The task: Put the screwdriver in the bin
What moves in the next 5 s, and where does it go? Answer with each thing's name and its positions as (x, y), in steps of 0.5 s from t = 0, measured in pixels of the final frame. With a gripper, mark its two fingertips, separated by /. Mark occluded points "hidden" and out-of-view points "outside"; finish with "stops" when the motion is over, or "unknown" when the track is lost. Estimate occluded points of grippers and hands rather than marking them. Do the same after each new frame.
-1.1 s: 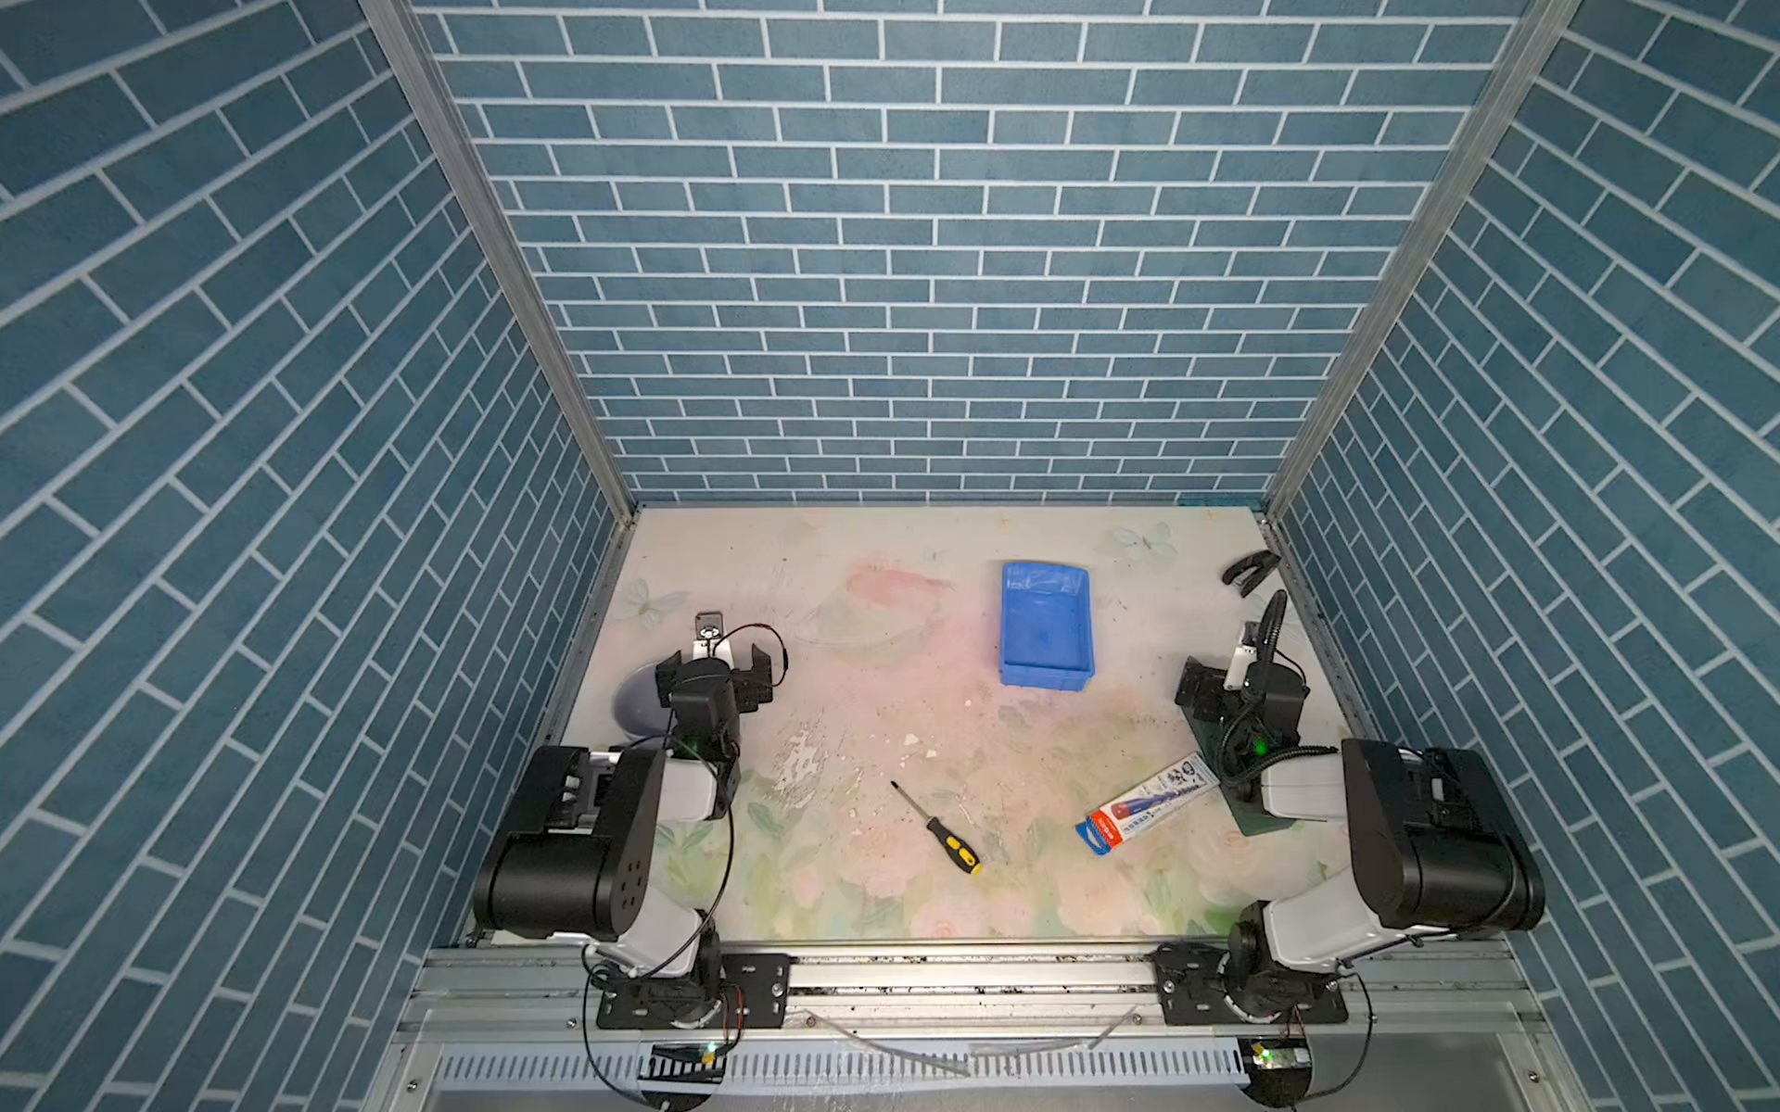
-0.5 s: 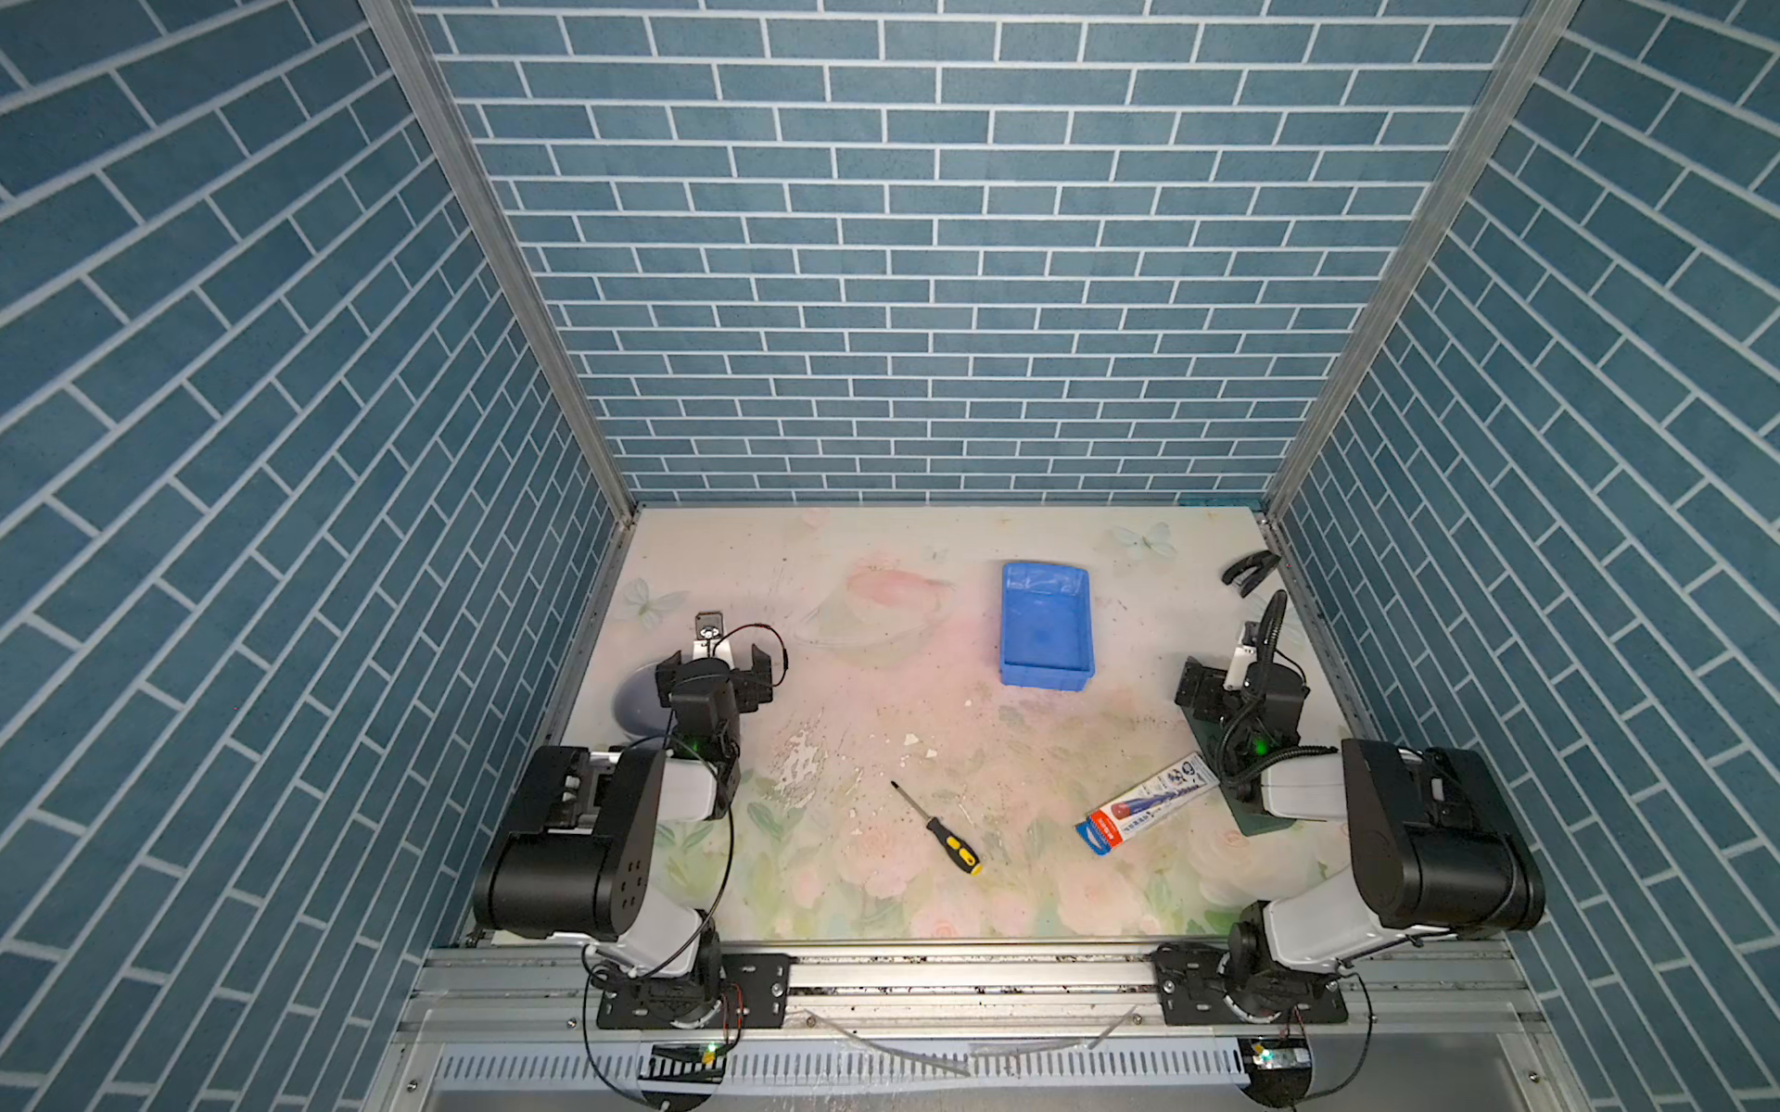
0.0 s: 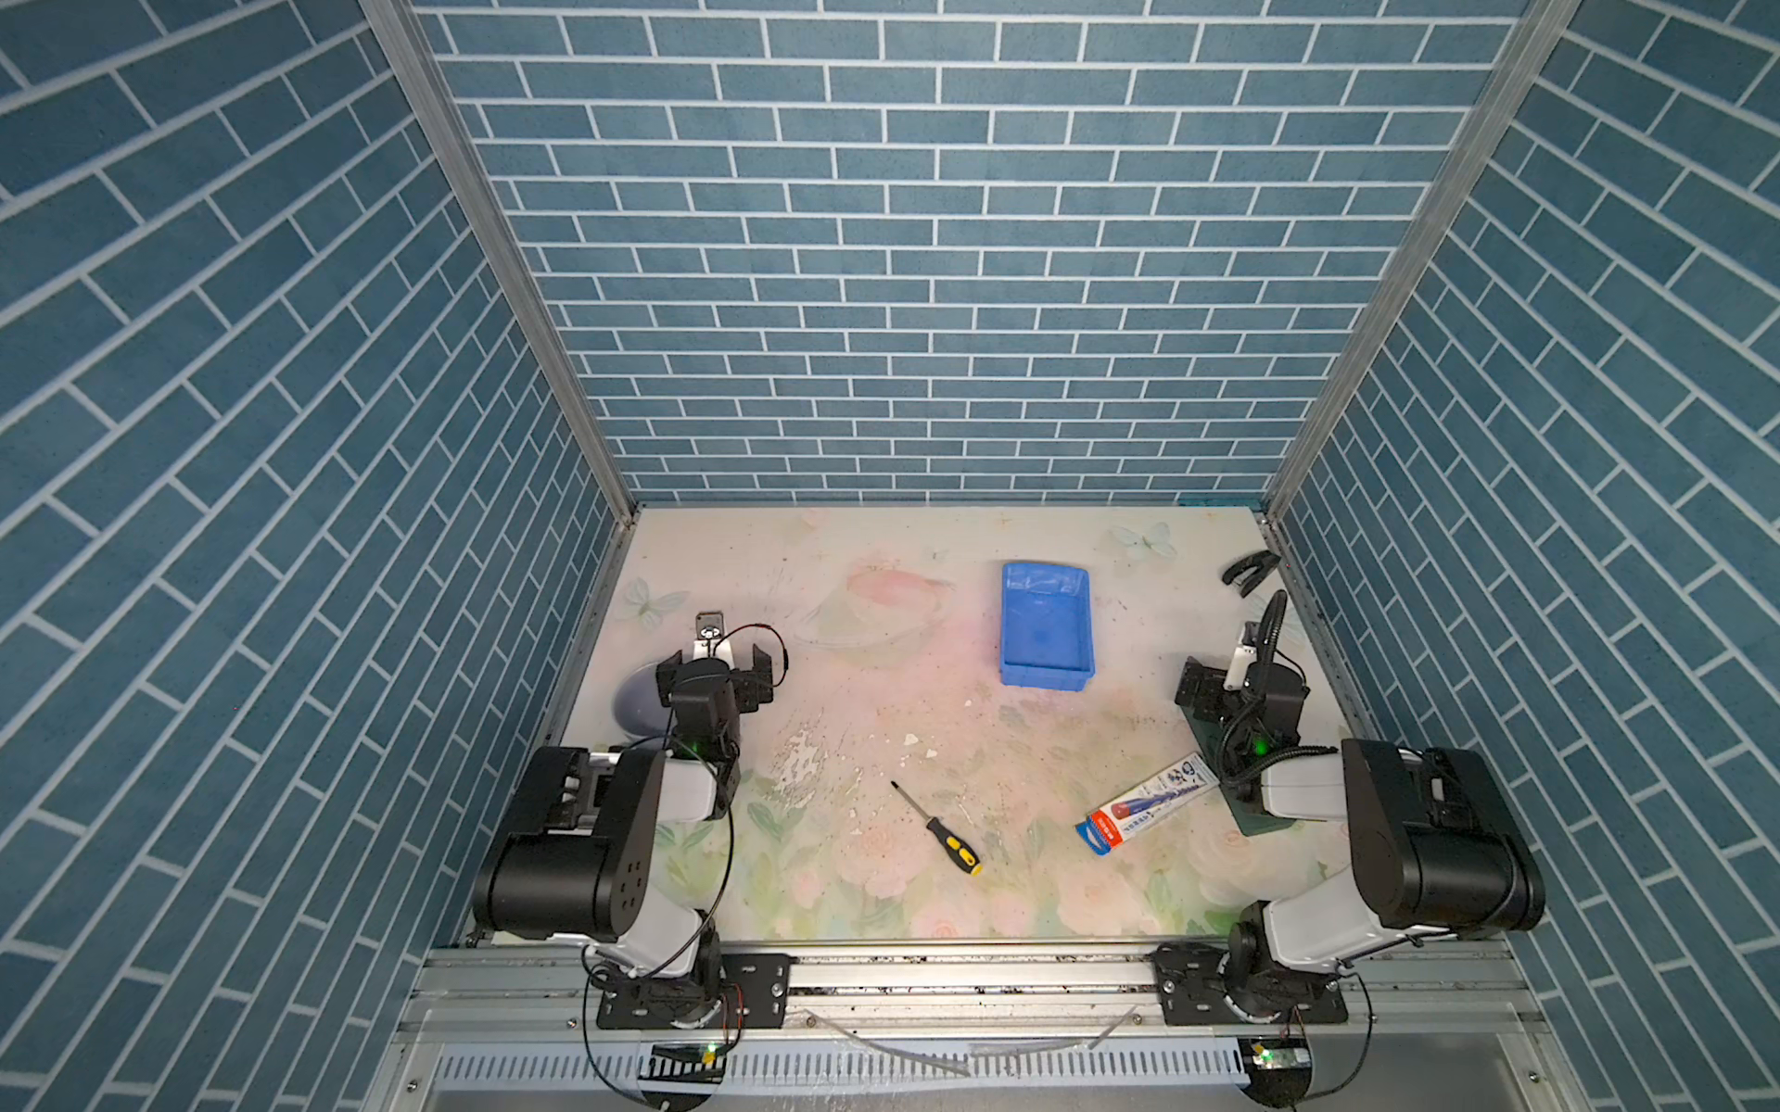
black and yellow screwdriver: (943, 834) (943, 834) (943, 834) (943, 834) (943, 834) (943, 834) (943, 824) (944, 814) (946, 804) (950, 778) (984, 696)
left gripper: (673, 656)/(759, 651) (661, 634)/(757, 628) (753, 673)/(840, 686) (802, 696)/(876, 720) (776, 704)/(856, 718) (734, 717)/(818, 714) (724, 720)/(810, 717) (725, 720)/(809, 717) (726, 720)/(810, 717) (736, 713)/(821, 714) (782, 686)/(864, 702)
right gripper: (1190, 662)/(1271, 667) (1193, 649)/(1280, 657) (1155, 651)/(1244, 648) (1039, 722)/(1107, 695) (966, 790)/(1012, 759) (937, 826)/(971, 801) (953, 836)/(963, 814) (964, 823)/(968, 804) (971, 815)/(974, 795) (974, 795)/(982, 776) (1001, 725)/(1014, 707)

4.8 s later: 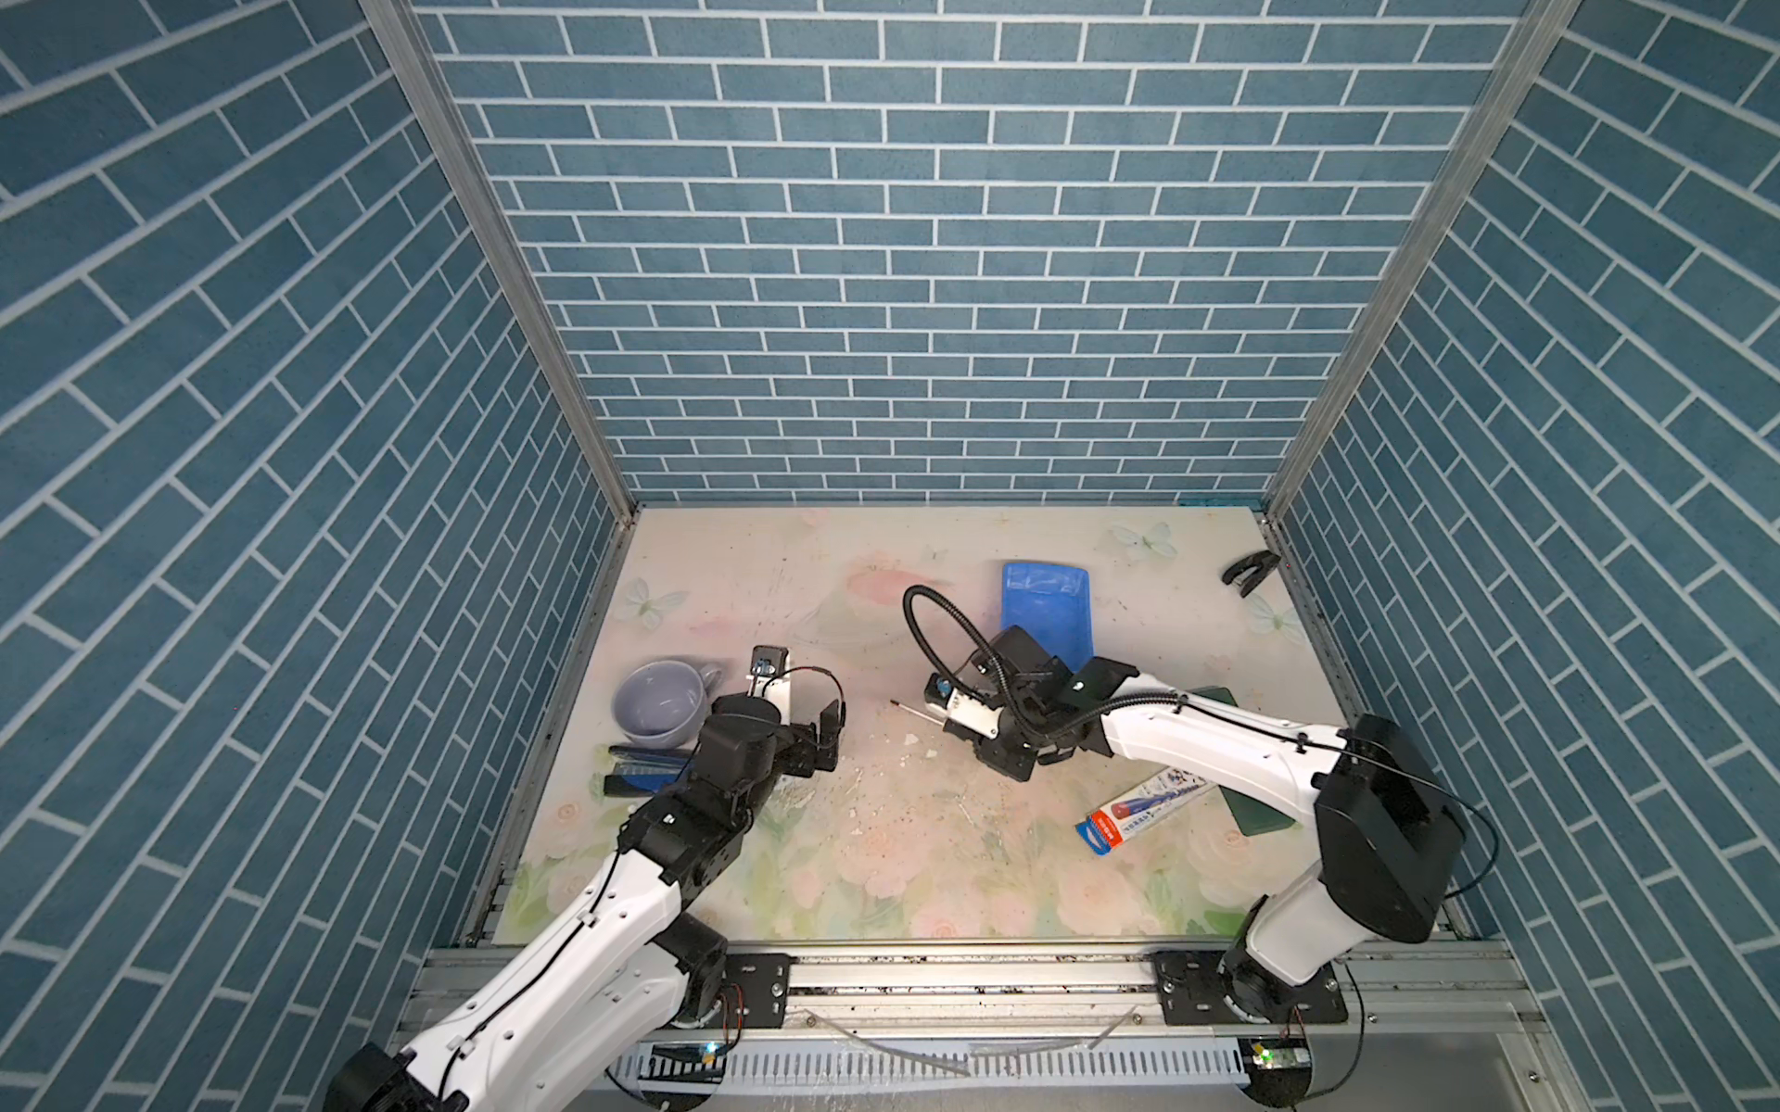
black and yellow screwdriver: (960, 731) (1034, 625) (1053, 608) (1047, 615) (1040, 625) stops
left gripper: (756, 698)/(840, 706) (833, 663)/(912, 695) (886, 656)/(964, 706) (896, 656)/(976, 711) (896, 656)/(976, 712) (884, 648)/(965, 698) (809, 623)/(896, 653) (709, 642)/(801, 648) (690, 662)/(776, 662) (683, 656)/(769, 653) (679, 653)/(765, 648)
right gripper: (982, 756)/(993, 737) (1040, 661)/(1058, 649) (1051, 640)/(1071, 631) (1042, 639)/(1062, 631) (1035, 642)/(1057, 634) (1026, 625)/(1079, 612) (1057, 606)/(1135, 598) (1138, 634)/(1224, 634) (1188, 664)/(1268, 667) stops

